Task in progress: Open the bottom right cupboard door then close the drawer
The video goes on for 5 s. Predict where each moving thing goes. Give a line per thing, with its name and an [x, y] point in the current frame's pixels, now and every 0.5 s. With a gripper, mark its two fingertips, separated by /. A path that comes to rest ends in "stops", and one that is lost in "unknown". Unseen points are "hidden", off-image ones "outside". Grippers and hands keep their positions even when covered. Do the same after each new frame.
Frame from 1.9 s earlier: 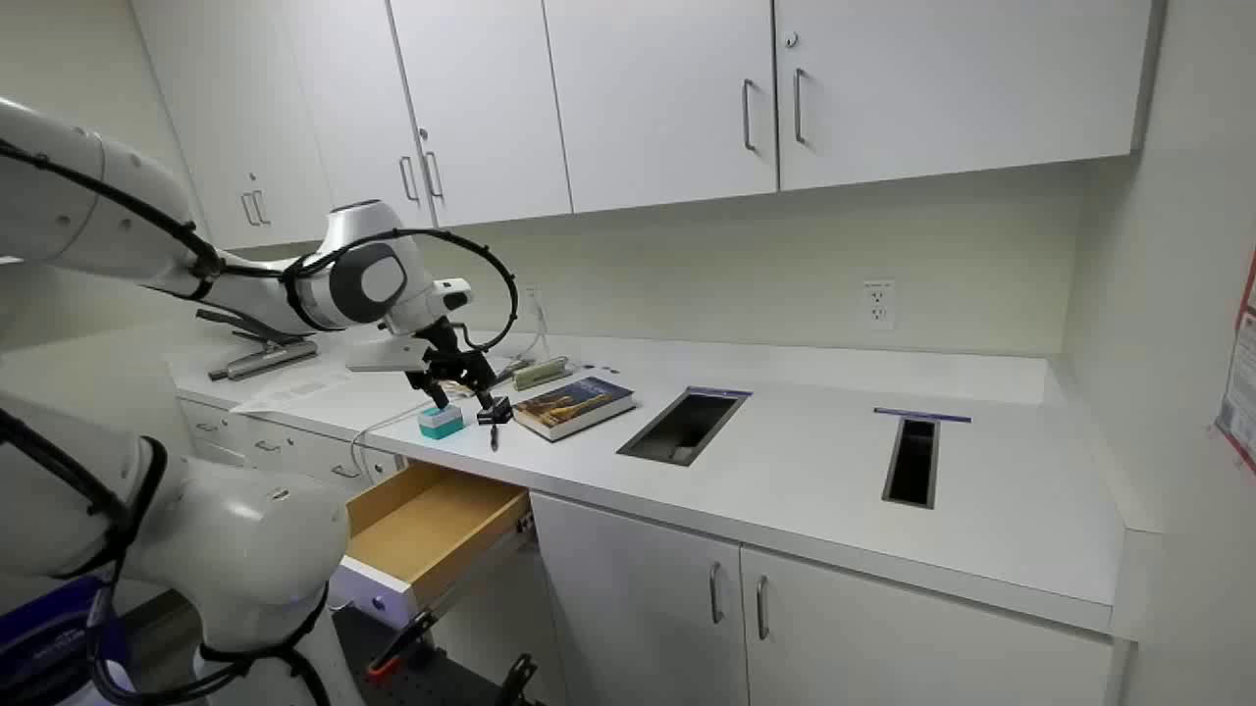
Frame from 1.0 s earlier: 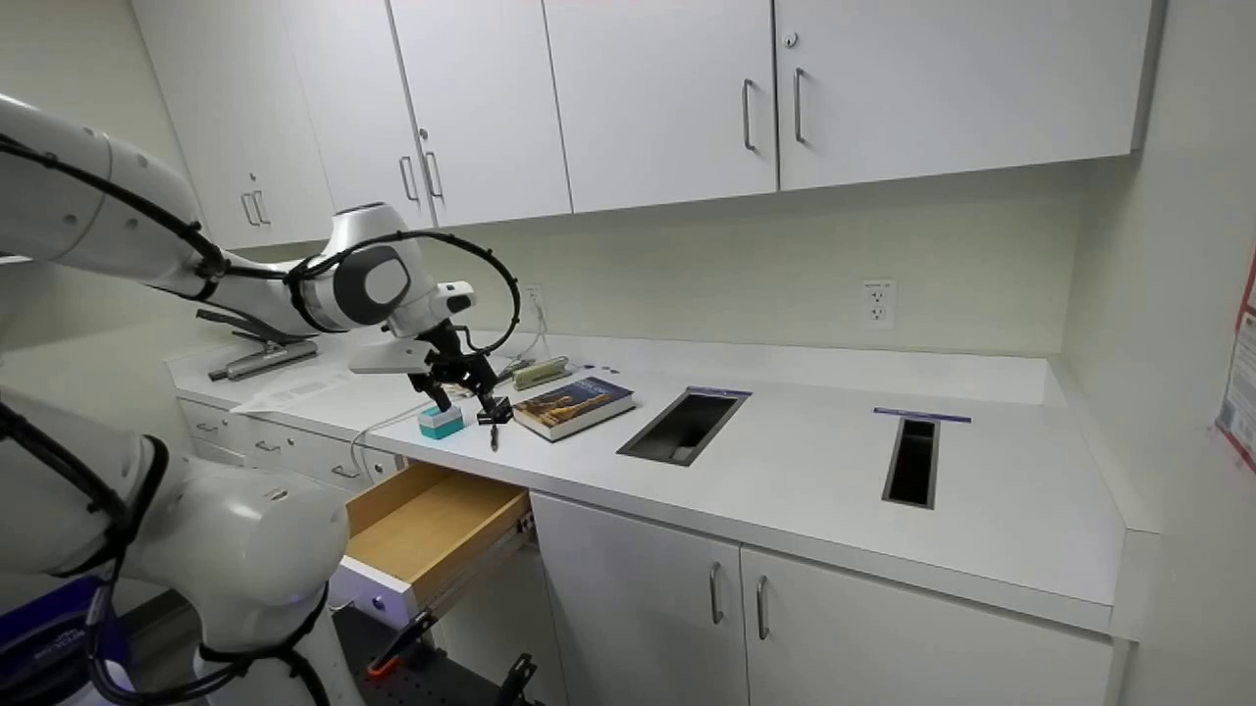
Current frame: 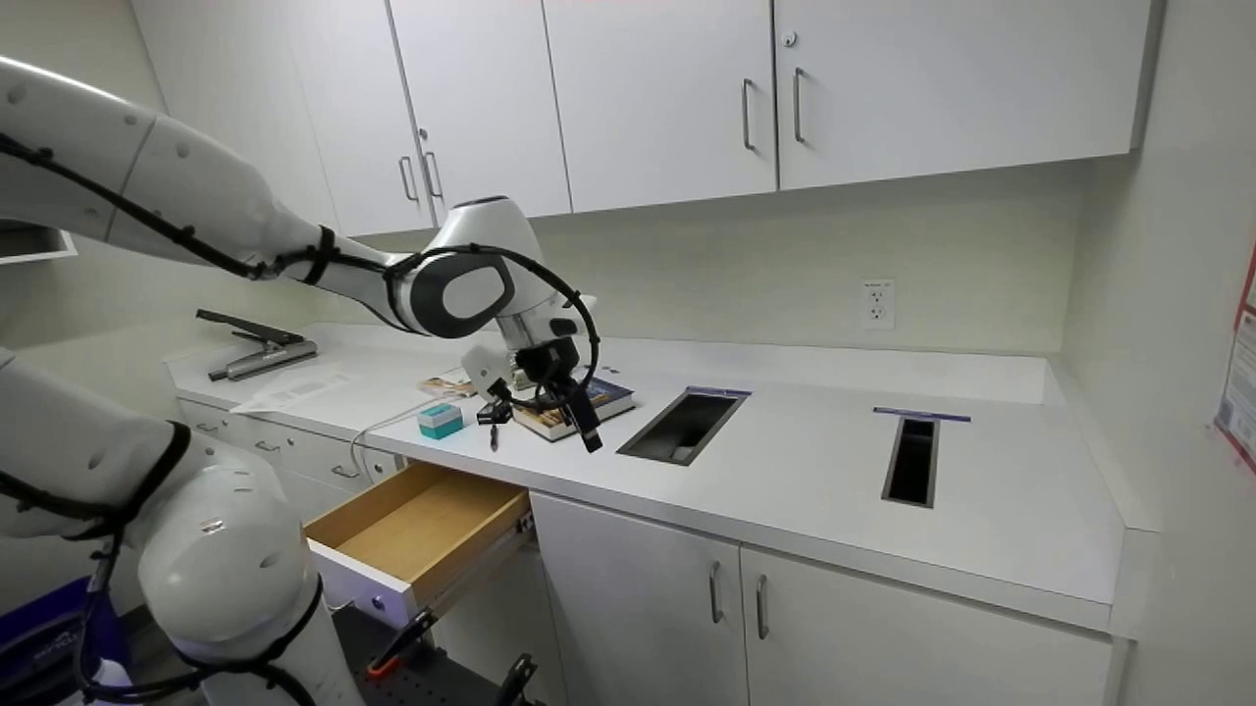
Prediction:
gripper: [596, 446]/[573, 422] [604, 446]/[587, 419] [652, 500]/[651, 454] [656, 561]/[671, 504] [656, 563]/[676, 505] [675, 602]/[720, 546] [669, 605]/[728, 569] [669, 598]/[729, 569] [672, 603]/[738, 591] [688, 615]/[755, 624] [704, 611]/[765, 630]

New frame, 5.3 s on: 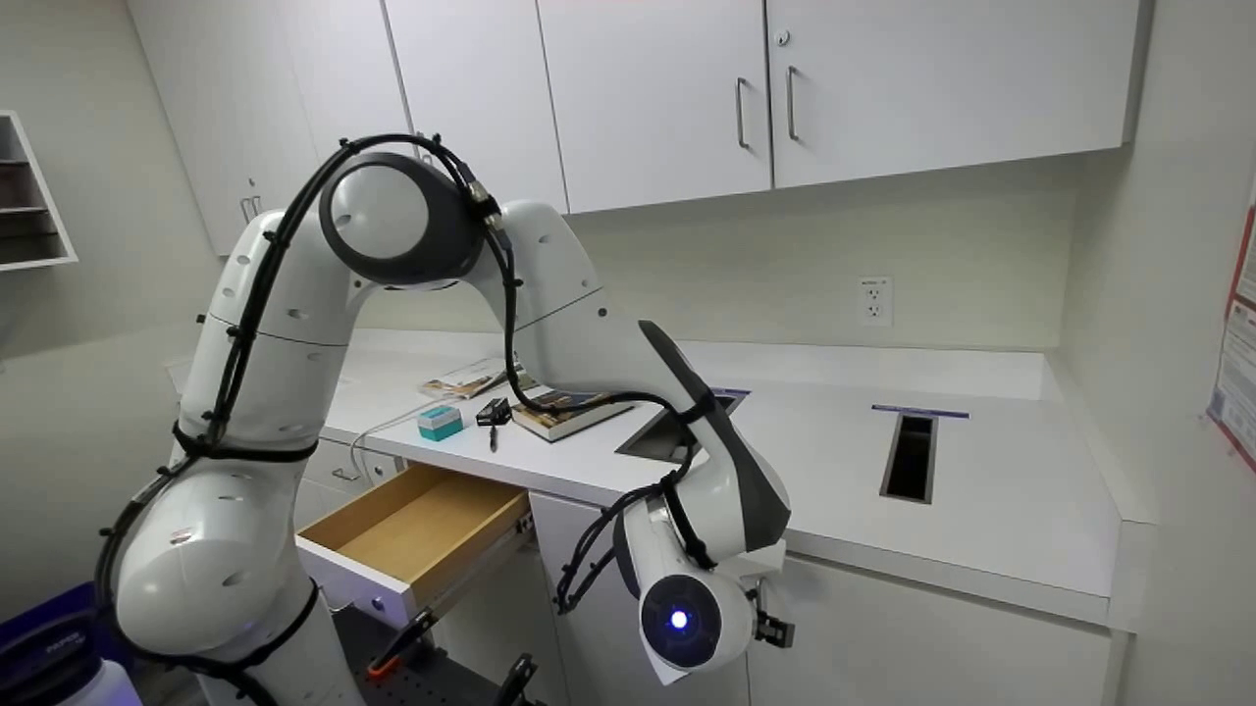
white cupboard door: [911, 653] [911, 653] [911, 653] [911, 653] [911, 653] [911, 653] [916, 660] [959, 673] [1025, 682] [1073, 677] [1077, 675]
gripper: [709, 610]/[769, 630] [711, 612]/[770, 632] [725, 594]/[781, 614] [736, 596]/[792, 614] [756, 599]/[786, 608] [758, 601]/[764, 603] [756, 617]/[762, 618] [751, 677]/[758, 679] outside outside outside

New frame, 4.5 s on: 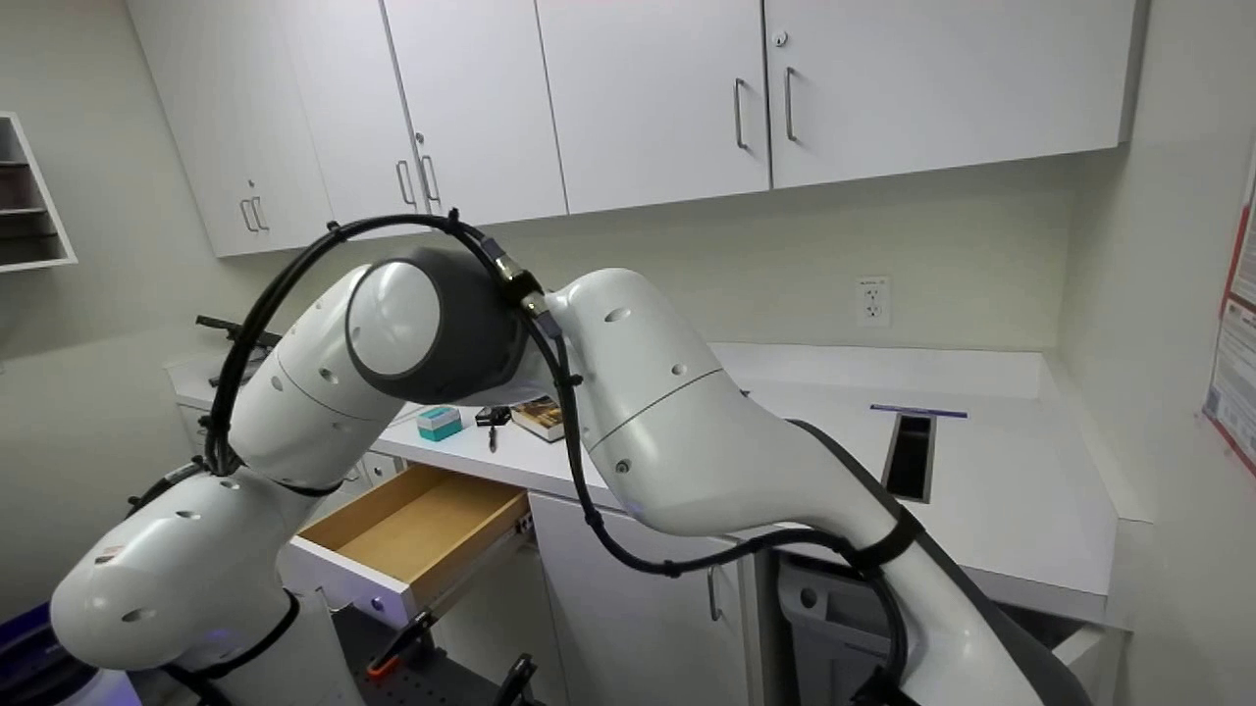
gripper: outside outside outside [814, 691]/[895, 666] [732, 639]/[781, 595] [730, 643]/[779, 598] [730, 543]/[752, 496] [645, 436]/[649, 399] [563, 413]/[556, 384] [567, 416]/[560, 387] [513, 372]/[490, 357]

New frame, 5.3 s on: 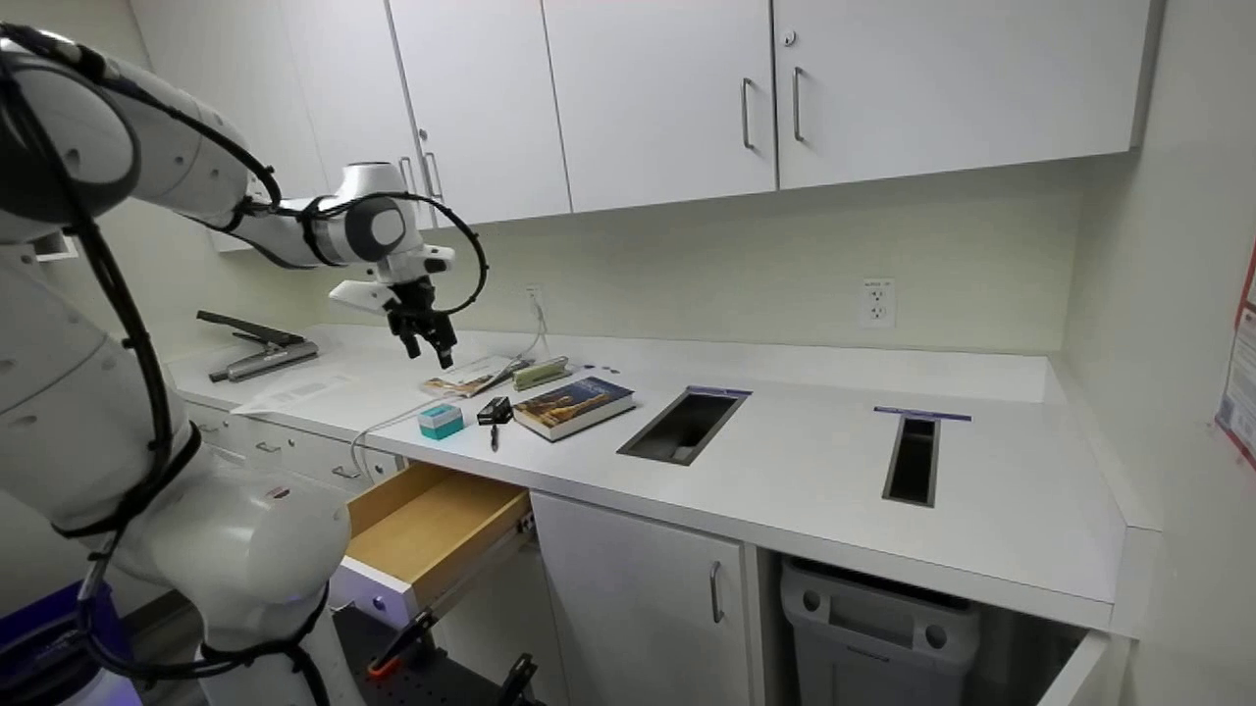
gripper: [448, 365]/[418, 356] [421, 369]/[383, 363] [381, 387]/[336, 388] [292, 444]/[235, 455] [295, 459]/[235, 473] [301, 475]/[243, 498] [303, 512]/[251, 542] [314, 531]/[268, 562] [330, 528]/[285, 558] [341, 537]/[299, 563] [334, 550]/[315, 562]

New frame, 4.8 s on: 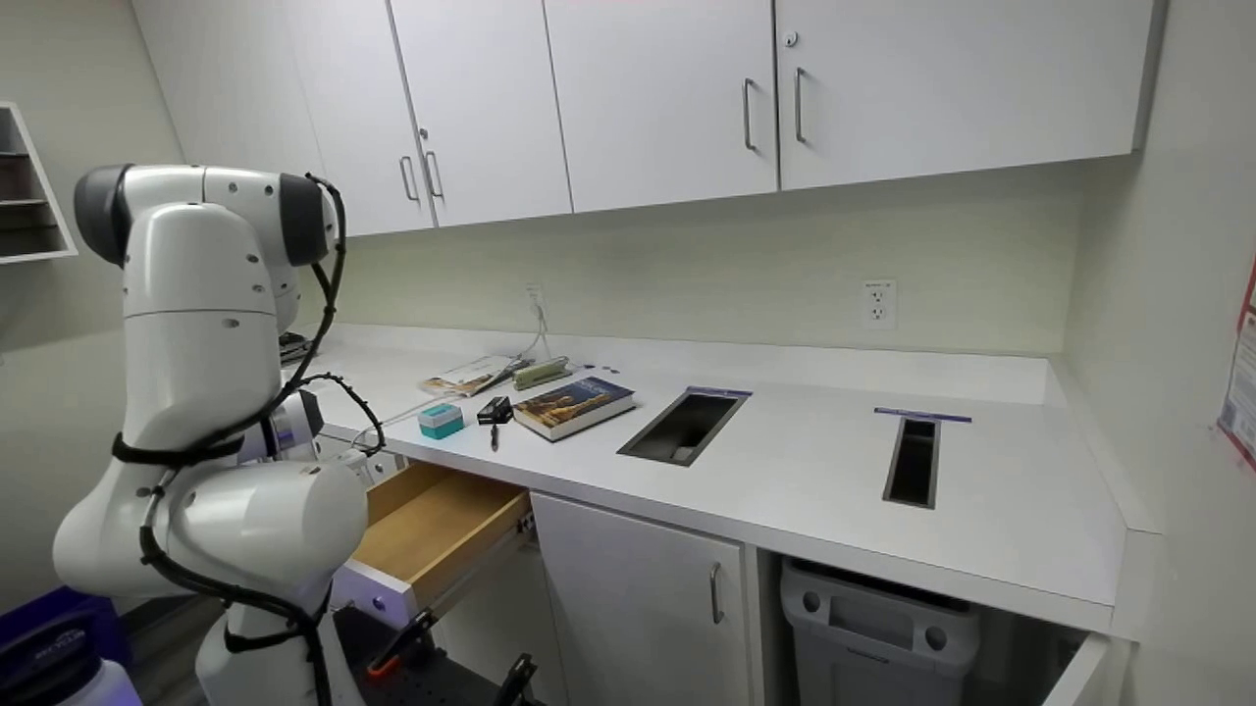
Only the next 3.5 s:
wooden drawer with white front: [416, 537] [424, 535] [432, 532] [446, 526] [456, 519] stops
gripper: [335, 549]/[306, 567] [332, 550]/[320, 558] [356, 535]/[346, 542] [388, 514]/[379, 521] [418, 495]/[411, 501] [431, 487]/[423, 493] [437, 487]/[427, 495] [444, 451]/[424, 470]

